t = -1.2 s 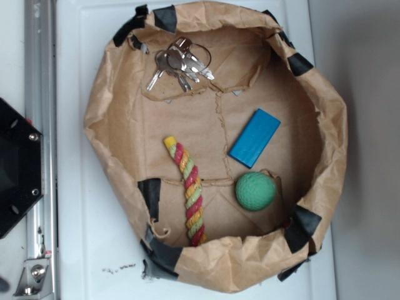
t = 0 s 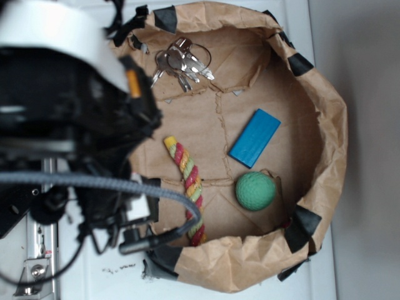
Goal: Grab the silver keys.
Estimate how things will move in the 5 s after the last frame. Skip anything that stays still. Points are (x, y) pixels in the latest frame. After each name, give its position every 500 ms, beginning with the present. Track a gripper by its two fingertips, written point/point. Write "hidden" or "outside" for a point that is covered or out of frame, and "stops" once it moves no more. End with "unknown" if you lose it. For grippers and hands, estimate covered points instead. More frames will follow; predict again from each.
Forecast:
black robot gripper: (94, 84)/(88, 163) (158, 71)/(156, 141) (197, 62)/(197, 128) (198, 62)/(198, 128) (197, 67)/(197, 131) (191, 79)/(191, 139) (177, 91)/(174, 147) (169, 95)/(163, 148) (184, 72)/(180, 125) (191, 58)/(186, 110) (192, 50)/(185, 100)

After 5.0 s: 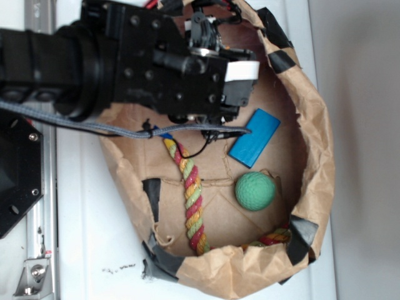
black robot gripper: (192, 50)/(185, 100) (204, 40)/(197, 86) (201, 38)/(198, 85) (192, 36)/(189, 82) (189, 36)/(185, 81) (189, 36)/(183, 80) (188, 37)/(181, 81) (187, 46)/(183, 73) (187, 54)/(185, 65) (187, 53)/(185, 64) (175, 53)/(174, 64)

